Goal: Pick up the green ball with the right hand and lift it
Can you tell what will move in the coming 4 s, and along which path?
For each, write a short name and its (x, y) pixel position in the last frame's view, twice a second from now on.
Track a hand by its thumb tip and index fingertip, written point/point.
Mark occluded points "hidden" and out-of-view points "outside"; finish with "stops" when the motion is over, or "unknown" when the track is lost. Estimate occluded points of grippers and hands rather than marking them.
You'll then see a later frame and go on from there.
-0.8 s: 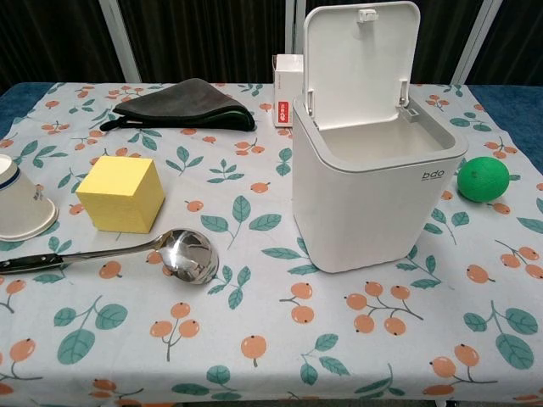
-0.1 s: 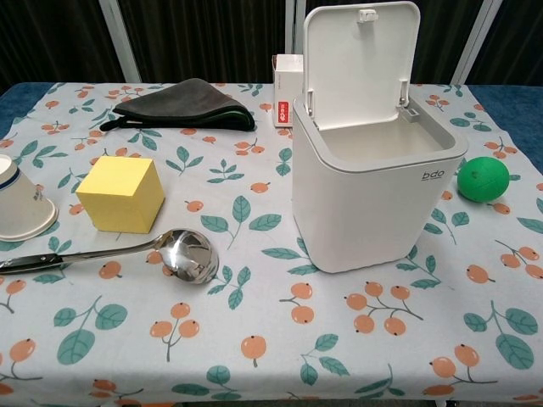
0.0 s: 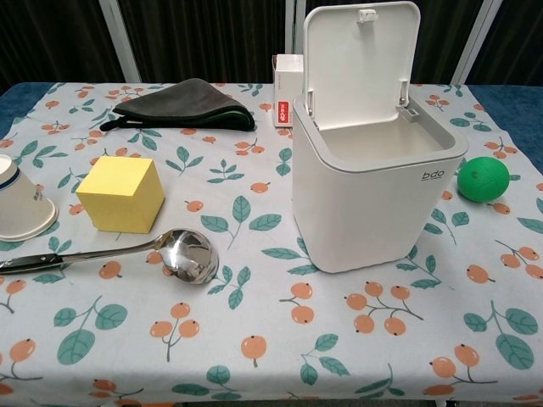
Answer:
green ball: (483, 179) (483, 179) (483, 179) (494, 177) (526, 95) (483, 47) hidden hidden hidden
right robot hand: outside (515, 212)/(468, 131) (502, 216)/(467, 144) (496, 208)/(469, 162) outside (439, 95)/(391, 36) outside outside outside

